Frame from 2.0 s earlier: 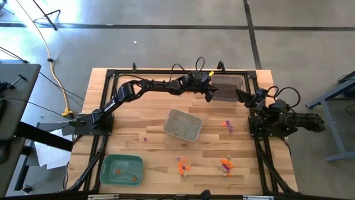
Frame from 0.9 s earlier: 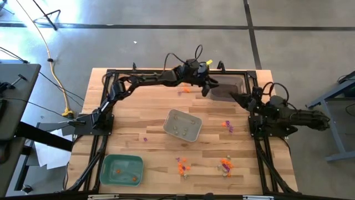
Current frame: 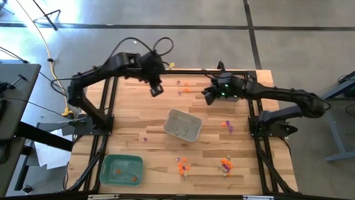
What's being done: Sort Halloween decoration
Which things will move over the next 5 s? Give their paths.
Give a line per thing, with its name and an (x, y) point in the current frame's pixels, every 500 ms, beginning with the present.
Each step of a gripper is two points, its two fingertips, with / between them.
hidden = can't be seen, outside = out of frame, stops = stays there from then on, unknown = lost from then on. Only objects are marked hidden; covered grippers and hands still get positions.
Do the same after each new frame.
small orange pumpkin: (185, 91) (185, 91) (185, 91) (185, 91) (185, 91) (185, 91) (185, 91) (187, 87) (186, 82) (187, 86) (187, 91)
robot's left gripper: (158, 77)/(160, 80) (145, 66)/(147, 69) (135, 57)/(137, 60) (131, 53)/(133, 57) (130, 53)/(133, 56) (130, 52)/(132, 56) (129, 52)/(132, 56) (130, 54)/(133, 57) (134, 64)/(136, 67) (139, 68)/(141, 71) (140, 67)/(142, 70)
robot's right gripper: (200, 92)/(203, 90) (192, 94)/(194, 91) (189, 93)/(191, 90) (188, 92)/(189, 88) (188, 93)/(189, 88) (188, 94)/(189, 90) (189, 93)/(189, 93) (188, 89)/(188, 89) (186, 85)/(186, 85) (190, 92)/(190, 92) (191, 91)/(191, 91)

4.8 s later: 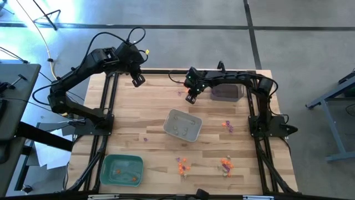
small orange pumpkin: (187, 91) hidden hidden (164, 78) (163, 76) (164, 74) (166, 73) (166, 73) stops
robot's left gripper: (140, 67)/(142, 71) (140, 67)/(142, 70) (140, 67)/(142, 70) (143, 71)/(144, 74) (153, 60)/(155, 64) (157, 63)/(159, 66) (157, 68)/(158, 71) (157, 67)/(160, 72) (162, 67)/(165, 73) (161, 65)/(165, 72) (160, 64)/(164, 71)
robot's right gripper: (188, 95)/(188, 95) (190, 93)/(190, 93) (187, 95)/(187, 95) (167, 84)/(167, 84) (163, 76)/(163, 76) (167, 75)/(167, 75) (166, 75)/(166, 75) (166, 75)/(166, 75) (166, 76)/(166, 76) (168, 74)/(168, 74) (170, 75)/(170, 75)

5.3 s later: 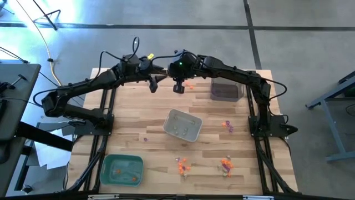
robot's left gripper: (164, 69)/(167, 76) (166, 72)/(168, 80) (164, 75)/(166, 83) (165, 78)/(166, 81) (165, 80)/(165, 80) (165, 80)/(165, 80) (162, 81)/(162, 81) (130, 114)/(130, 114) (120, 152)/(120, 152) (117, 172)/(117, 172) (121, 173)/(122, 175)
robot's right gripper: (170, 77)/(170, 77) (172, 80)/(172, 80) (169, 81)/(169, 81) (169, 81)/(169, 81) (168, 80)/(168, 79) (169, 83)/(168, 76) (179, 72)/(180, 66) (183, 71)/(185, 66) (191, 82)/(193, 76) (189, 86)/(191, 81) (187, 91)/(188, 85)

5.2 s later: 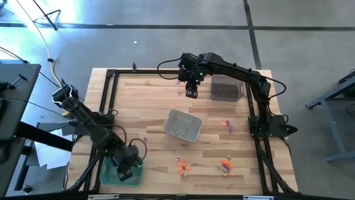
small orange pumpkin: hidden hidden (191, 87) (191, 87) hidden hidden (197, 92) (197, 92) hidden (189, 84) (189, 84)
robot's left gripper: (126, 168)/(127, 171) (144, 123)/(145, 126) (156, 93)/(157, 96) (156, 85)/(157, 88) (155, 79)/(156, 81) (155, 79)/(156, 81) (155, 79)/(156, 81) (155, 79)/(156, 82) (155, 80)/(156, 82) (155, 82)/(156, 84) (155, 83)/(156, 85)
robot's right gripper: (187, 91)/(187, 85) (186, 90)/(187, 85) (186, 86)/(188, 83) (190, 87)/(193, 83) (190, 88)/(193, 85) (189, 91)/(192, 88) (192, 89)/(192, 89) (192, 89)/(193, 89) (195, 94)/(197, 91) stops

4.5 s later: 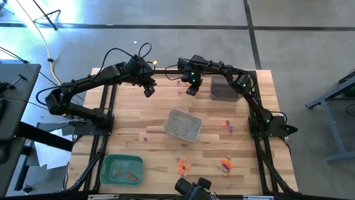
small orange pumpkin: (189, 84) (189, 84) hidden hidden hidden hidden (168, 68) (167, 64) (165, 60) stops
robot's left gripper: (155, 82)/(156, 84) (155, 83)/(156, 85) (155, 84)/(156, 86) (155, 84)/(156, 86) (153, 82)/(155, 84) (158, 70)/(159, 72) (162, 58)/(163, 61) stops
robot's right gripper: (195, 93)/(197, 89) (196, 94)/(198, 90) (197, 97)/(199, 94) (199, 96)/(199, 95) (197, 89)/(197, 89) (180, 74)/(180, 74) (167, 70)/(167, 70) (165, 63)/(165, 63) stops

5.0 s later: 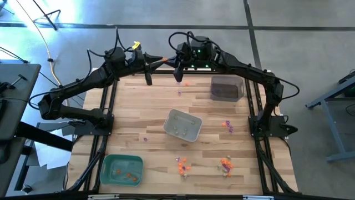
robot's left gripper: (163, 58)/(164, 61) (163, 59)/(164, 62) (163, 58)/(164, 61) (164, 60)/(164, 60) (164, 60)/(164, 60) (164, 61)/(164, 61) (164, 61)/(164, 61) (164, 61)/(164, 61) (155, 65)/(155, 65) (137, 113)/(137, 113) (127, 152)/(127, 152)
robot's right gripper: (165, 64)/(165, 64) (164, 66)/(164, 66) (164, 66)/(164, 66) (164, 66)/(164, 66) (164, 67)/(164, 66) (163, 69)/(164, 65) (164, 67)/(165, 63) (167, 65)/(169, 60) (169, 67)/(171, 63) (172, 73)/(174, 69) (178, 83)/(180, 79)

